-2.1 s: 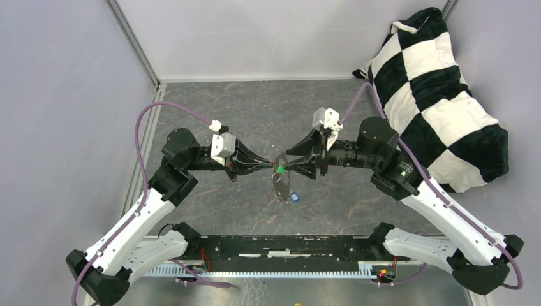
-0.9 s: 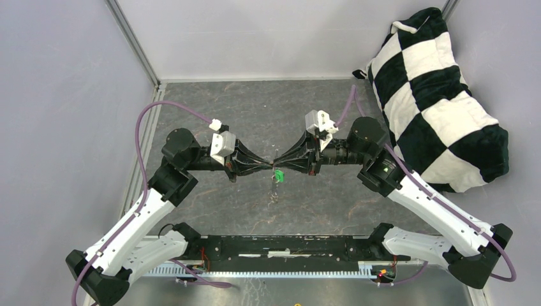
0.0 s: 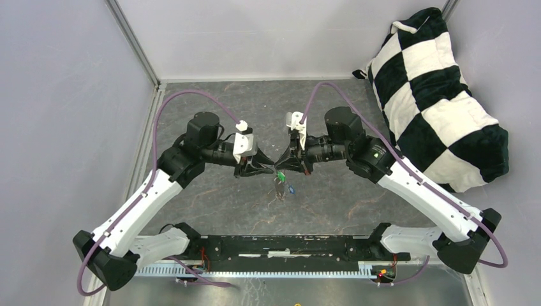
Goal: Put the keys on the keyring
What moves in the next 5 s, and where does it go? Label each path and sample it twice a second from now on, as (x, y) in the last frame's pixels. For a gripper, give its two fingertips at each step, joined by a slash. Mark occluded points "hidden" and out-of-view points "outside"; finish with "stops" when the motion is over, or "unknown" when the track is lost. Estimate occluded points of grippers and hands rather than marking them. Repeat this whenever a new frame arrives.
key with blue tag: (291, 190) (269, 196) (272, 199) (283, 191) (280, 192) (272, 195) (275, 194) (281, 192) (279, 193) (282, 193) (275, 196)
robot's left gripper: (274, 165)/(274, 171) (273, 171)/(273, 171) (275, 169)/(275, 169) (278, 160)/(278, 160) (277, 161)/(277, 161) (276, 162)/(276, 162) (276, 163)/(276, 163) stops
robot's right gripper: (275, 166)/(275, 166) (272, 169)/(272, 169) (287, 163)/(290, 150) (282, 170)/(284, 161) (282, 170)/(285, 155) (282, 164)/(282, 164) (285, 166)/(285, 166) (283, 174)/(284, 165) (281, 162)/(282, 147) (276, 164)/(276, 159) (276, 163)/(276, 163)

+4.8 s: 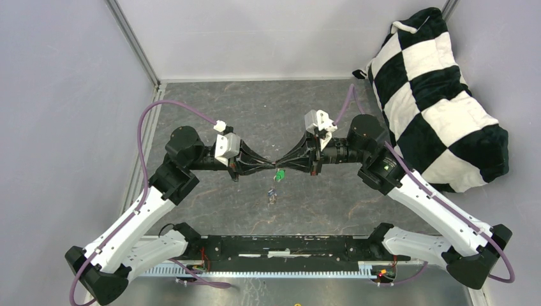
key with blue tag: (272, 195) (280, 198) (276, 199) (274, 197) (277, 191) (279, 187) (271, 191) (273, 192) (283, 195) (269, 188) (269, 190)
robot's left gripper: (276, 166)/(276, 166) (276, 164)/(275, 173) (273, 169)/(272, 173) (269, 174)/(269, 174) (272, 171)/(272, 171) (276, 158)/(276, 158) stops
robot's right gripper: (276, 163)/(276, 163) (276, 161)/(276, 161) (272, 167)/(272, 167) (267, 171)/(267, 171) (287, 158)/(292, 144) (280, 172)/(283, 161) (282, 166)/(282, 166) (283, 166)/(283, 166) (281, 171)/(283, 162) (281, 160)/(283, 150) (278, 162)/(279, 155)

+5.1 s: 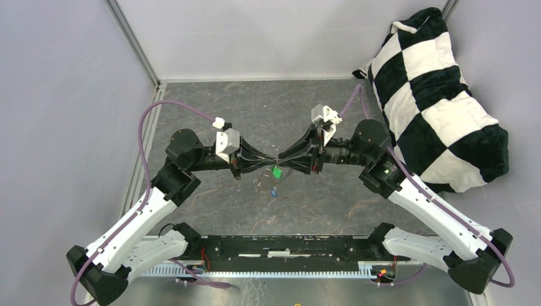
large metal keyring plate: (268, 173) (281, 176) (279, 178) (277, 179) (276, 180) (276, 183) (276, 187) (278, 185) (278, 182) (279, 172) (280, 173)
key with green tag: (276, 172) (279, 172) (279, 175) (279, 178) (279, 180) (280, 181) (280, 182) (278, 183) (279, 181) (284, 171) (285, 171)
key with blue tag: (274, 193) (296, 194) (292, 196) (288, 198) (285, 196) (283, 200) (282, 209) (287, 205) (278, 202) (283, 189) (281, 192)
robot's left gripper: (277, 160)/(277, 160) (277, 160)/(277, 160) (277, 158)/(277, 163) (275, 166)/(274, 174) (276, 168)/(276, 169) (274, 174)/(274, 176) (275, 173)/(273, 181) (274, 176)/(274, 178) (275, 174)/(275, 174) (280, 162)/(280, 162) (279, 161)/(279, 161)
robot's right gripper: (278, 161)/(278, 156) (278, 159)/(278, 159) (281, 160)/(281, 160) (282, 167)/(282, 167) (276, 169)/(276, 169) (274, 170)/(274, 170) (274, 170)/(274, 170) (273, 170)/(273, 170) (271, 168)/(272, 163) (289, 176)/(294, 161) (285, 172)/(287, 164)

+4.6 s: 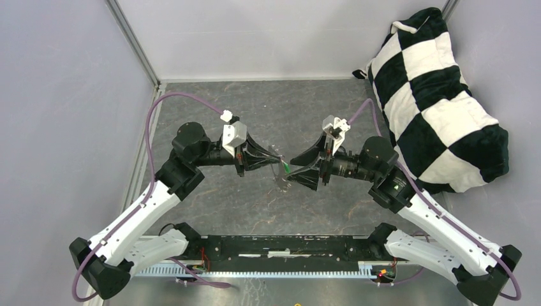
large metal keyring plate: (280, 168) (281, 175) (280, 179) (279, 181) (278, 181) (279, 184) (279, 175) (277, 162) (274, 154) (286, 145) (292, 131)
key with green tag: (286, 167) (284, 173) (283, 175) (282, 175) (281, 174) (281, 174) (282, 166) (281, 155) (279, 148) hidden hidden
key with blue tag: (286, 184) (279, 195) (276, 200) (274, 198) (273, 195) (278, 200) (279, 189) hidden hidden hidden hidden
robot's left gripper: (280, 160)/(280, 160) (279, 164)/(279, 164) (278, 169)/(278, 169) (279, 168)/(279, 168) (279, 169)/(279, 169) (277, 174)/(277, 174) (277, 162)/(277, 162) (274, 144)/(274, 144) (274, 140)/(274, 140) (265, 121)/(280, 142) (229, 103)/(251, 112)
robot's right gripper: (286, 176)/(290, 162) (286, 171)/(287, 165) (281, 169)/(281, 168) (282, 180)/(282, 178) (281, 175)/(281, 175) (281, 175)/(281, 175) (285, 179)/(289, 164) (285, 174)/(296, 152) (277, 165)/(279, 161) (289, 155)/(289, 155) (310, 143)/(310, 143)

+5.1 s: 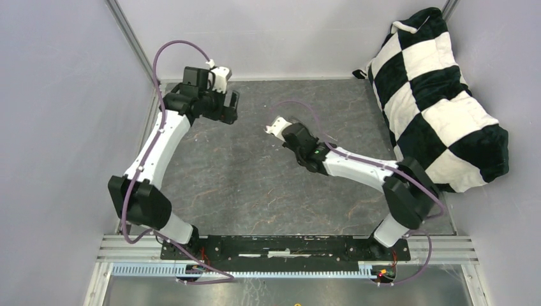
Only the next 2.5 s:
large metal keyring plate: (292, 127) (282, 142) (275, 152) stops
robot's left gripper: (215, 110)/(237, 117) (206, 129)/(227, 135) (205, 123)/(226, 129) (208, 134)/(228, 139) (203, 153)/(222, 156) (200, 153)/(220, 157)
robot's right gripper: (306, 137)/(306, 137) (283, 155)/(283, 154) (269, 170)/(276, 150) (312, 151)/(333, 140) (373, 165)/(397, 171) (376, 155)/(400, 161)

